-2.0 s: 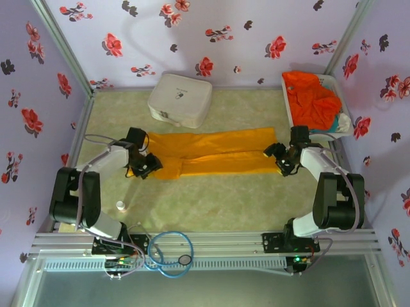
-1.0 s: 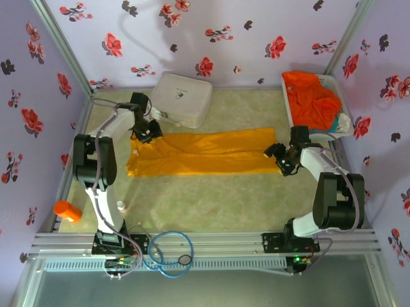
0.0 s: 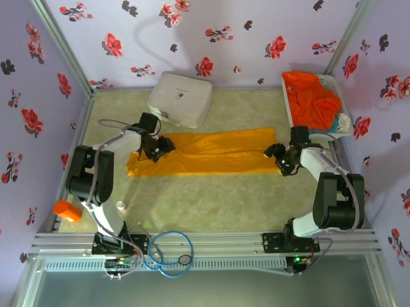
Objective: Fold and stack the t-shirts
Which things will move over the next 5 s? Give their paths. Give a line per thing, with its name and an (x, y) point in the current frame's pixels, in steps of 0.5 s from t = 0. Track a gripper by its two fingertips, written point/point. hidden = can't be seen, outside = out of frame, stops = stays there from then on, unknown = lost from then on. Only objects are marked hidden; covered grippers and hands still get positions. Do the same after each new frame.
orange-yellow t-shirt: (205, 153) (205, 153) (205, 153) (204, 152) (202, 150) (202, 150) (201, 150) (201, 150) (213, 158) (234, 173) (235, 172)
robot's left gripper: (164, 157)/(173, 151) (177, 131)/(184, 125) (172, 135)/(180, 130) (169, 153)/(177, 148) (158, 134)/(165, 129) (150, 127)/(156, 121) (154, 150)/(161, 146) (152, 155)/(159, 152) (168, 155)/(175, 153) (215, 159)/(222, 159) (212, 139)/(219, 138)
robot's right gripper: (267, 156)/(277, 168) (266, 156)/(275, 168) (265, 156)/(275, 168) (265, 156)/(275, 168) (265, 156)/(275, 168) (263, 155)/(274, 167) (254, 136)/(263, 142) (252, 141)/(261, 144) (247, 165)/(257, 168) (238, 194)/(249, 197) (226, 198)/(238, 202)

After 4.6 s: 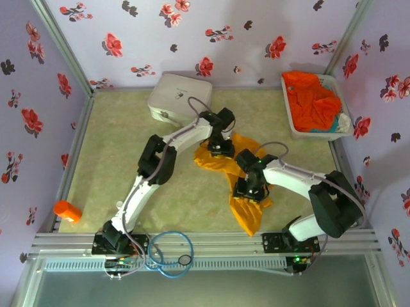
orange-yellow t-shirt: (238, 176) (234, 171) (230, 165) (232, 163) (236, 161) (239, 157) (241, 155) (241, 155) (241, 155) (241, 155) (233, 156)
robot's left gripper: (222, 158)/(229, 158) (208, 136)/(216, 135) (208, 121)/(217, 121) (181, 141)/(192, 141) (179, 166)/(190, 167) (199, 181)/(209, 183) (200, 191)/(213, 192) (210, 197)/(223, 197) (216, 207)/(224, 207) (219, 207)/(219, 207) (200, 206)/(202, 206)
robot's right gripper: (237, 197)/(248, 200) (223, 197)/(236, 201) (227, 147)/(245, 149) (216, 135)/(232, 133) (217, 128)/(231, 128) (235, 109)/(249, 116) (230, 103)/(247, 112) (242, 118)/(258, 124) (260, 166)/(274, 174) (265, 189)/(277, 196) (257, 197)/(268, 203)

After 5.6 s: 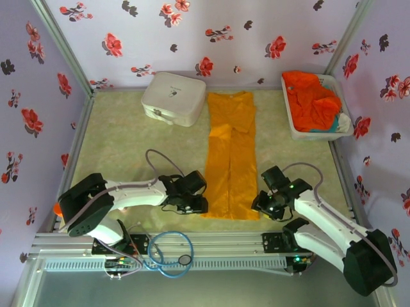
orange-yellow t-shirt: (231, 157) (231, 156) (231, 156) (232, 147) (232, 137) (232, 133) stops
robot's left gripper: (197, 211)/(205, 211) (200, 211)/(205, 211) (207, 212)/(207, 212) (210, 191)/(210, 191) (211, 152)/(211, 152) (211, 134)/(211, 134) (213, 130)/(213, 130) (206, 128)/(214, 126) (191, 148)/(200, 145) (206, 161)/(212, 160) (210, 161)/(211, 161)
robot's right gripper: (255, 209)/(263, 214) (255, 217)/(261, 220) (255, 216)/(255, 216) (255, 196)/(255, 196) (257, 159)/(257, 159) (255, 137)/(255, 137) (254, 130)/(254, 130) (247, 126)/(261, 135) (252, 154)/(265, 163) (252, 160)/(261, 166) (253, 164)/(257, 167)

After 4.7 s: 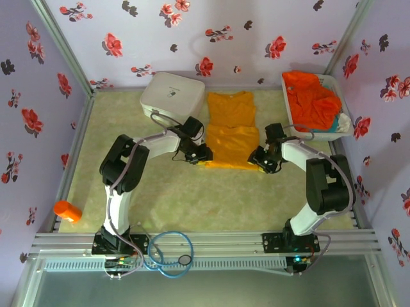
orange-yellow t-shirt: (231, 131) (232, 131) (232, 136) (232, 139) (232, 139) (232, 139) (232, 140) (233, 142) (232, 147) (232, 144) (231, 135)
robot's left gripper: (206, 162)/(211, 161) (210, 161)/(210, 161) (207, 168)/(207, 168) (201, 174)/(207, 175) (207, 176)/(214, 174) (207, 177)/(214, 176) (208, 178)/(211, 177) (210, 177)/(210, 177) (209, 186)/(209, 186) (211, 171)/(211, 171) (210, 149)/(210, 149)
robot's right gripper: (251, 163)/(258, 168) (256, 165)/(257, 165) (260, 169)/(260, 169) (258, 174)/(265, 177) (257, 173)/(266, 176) (255, 172)/(263, 175) (257, 173)/(260, 174) (257, 174)/(257, 174) (258, 179)/(258, 179) (258, 166)/(258, 166) (259, 148)/(259, 148)

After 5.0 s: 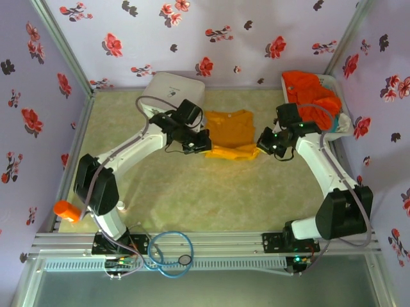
robot's left gripper: (210, 149)/(210, 149) (209, 136)/(209, 136) (209, 124)/(209, 124) (205, 120)/(205, 120) (206, 116)/(206, 116) (206, 114)/(206, 114) (201, 109)/(208, 106) (215, 121)/(221, 118) (227, 132)/(232, 129) (223, 141)/(228, 138) (216, 144)/(220, 142)
robot's right gripper: (259, 148)/(259, 148) (258, 135)/(258, 135) (258, 126)/(258, 126) (256, 119)/(256, 119) (255, 118)/(255, 118) (253, 117)/(253, 117) (248, 105)/(258, 117) (242, 116)/(252, 128) (231, 121)/(238, 135) (231, 125)/(237, 139) (235, 130)/(243, 141)

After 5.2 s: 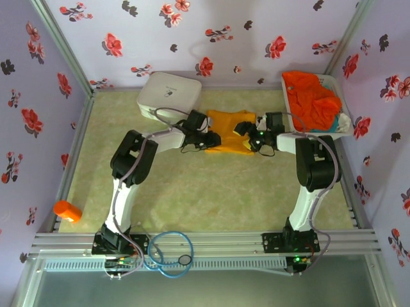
orange-yellow t-shirt: (231, 132) (230, 133) (230, 133) (230, 130) (230, 130) (230, 130) (230, 130) (231, 131) (232, 133) (217, 144) (181, 161)
robot's left gripper: (215, 145)/(219, 144) (213, 120)/(218, 118) (216, 121)/(221, 119) (213, 117)/(218, 113) (205, 108)/(215, 106) (195, 125)/(208, 125) (201, 127)/(211, 126) (208, 127)/(216, 126) (215, 130)/(215, 130) (205, 150)/(206, 150) (163, 160)/(164, 160)
robot's right gripper: (235, 132)/(243, 143) (240, 116)/(248, 128) (241, 109)/(247, 122) (244, 107)/(249, 120) (247, 102)/(253, 116) (250, 121)/(260, 134) (251, 130)/(262, 143) (251, 132)/(262, 145) (250, 132)/(260, 145) (252, 130)/(261, 143) (252, 129)/(261, 141)

